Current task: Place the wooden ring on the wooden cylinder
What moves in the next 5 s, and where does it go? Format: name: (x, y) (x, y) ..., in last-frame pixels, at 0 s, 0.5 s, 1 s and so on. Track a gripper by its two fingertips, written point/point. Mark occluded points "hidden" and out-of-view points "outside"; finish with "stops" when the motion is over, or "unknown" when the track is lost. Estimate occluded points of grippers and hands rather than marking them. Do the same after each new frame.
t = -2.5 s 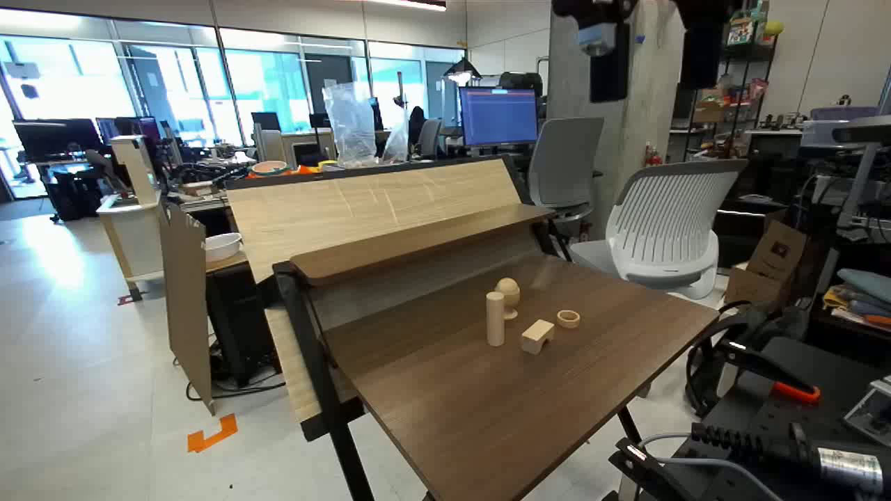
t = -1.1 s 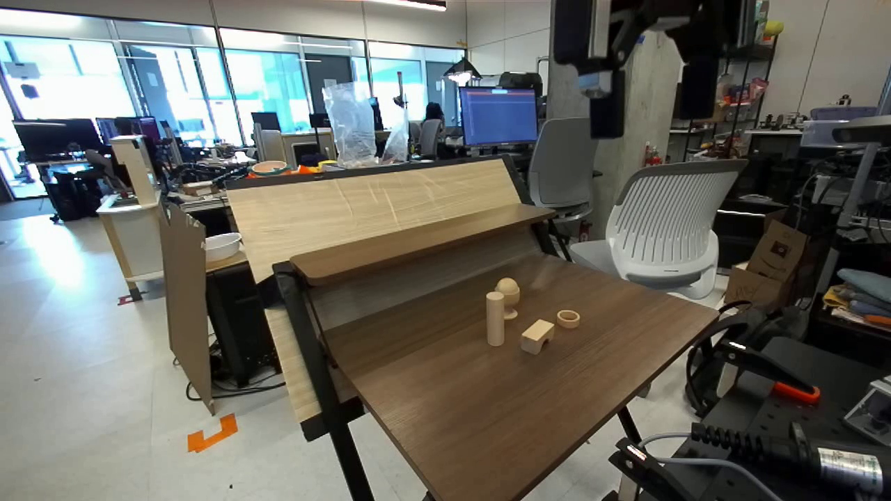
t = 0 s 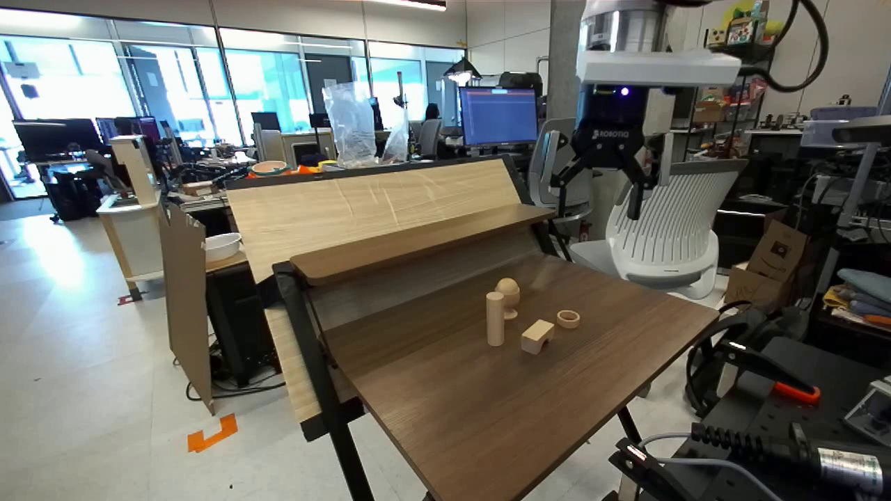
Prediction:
gripper: (630, 217)/(563, 216) (618, 240)/(560, 233) (612, 264)/(562, 255) (602, 285)/(556, 274) (606, 300)/(561, 289) (607, 302)/(561, 291) (615, 319)/(568, 310) (605, 318)/(561, 307) (598, 313)/(555, 302) (595, 318)/(553, 307) (581, 320)/(561, 315)

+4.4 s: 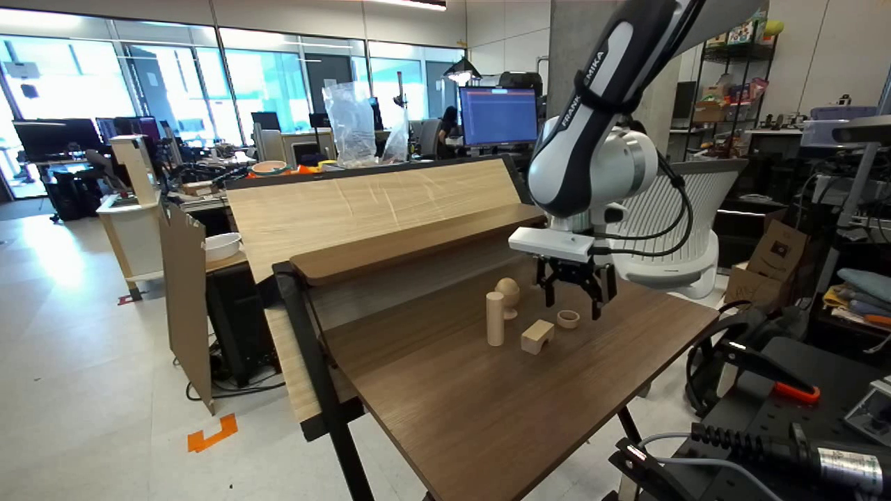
wooden ring: (568, 319) (567, 317) (565, 316) (556, 309) (548, 288) (536, 284) (523, 283) (515, 284) (510, 285) (505, 283) (502, 283)
gripper: (595, 316)/(552, 305) (584, 322)/(559, 314) (580, 319)/(560, 313) (569, 312)/(549, 306) (561, 290)/(542, 284) (551, 286)/(530, 280) (536, 285)/(514, 278) (530, 286)/(507, 280) (524, 288)/(501, 282) (520, 285)/(497, 279) (516, 284)/(494, 277)

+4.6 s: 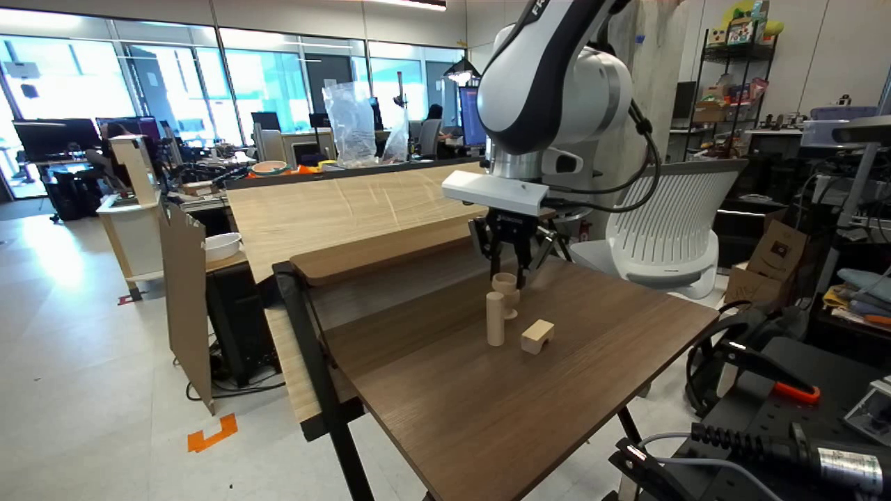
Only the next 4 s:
gripper: (519, 285)/(497, 278) (516, 284)/(494, 277) (513, 284)/(491, 277) (510, 291)/(488, 284) (507, 292)/(485, 286) (512, 292)/(478, 282) (518, 291)/(473, 277) (567, 280)/(517, 277) (590, 225)/(536, 223)

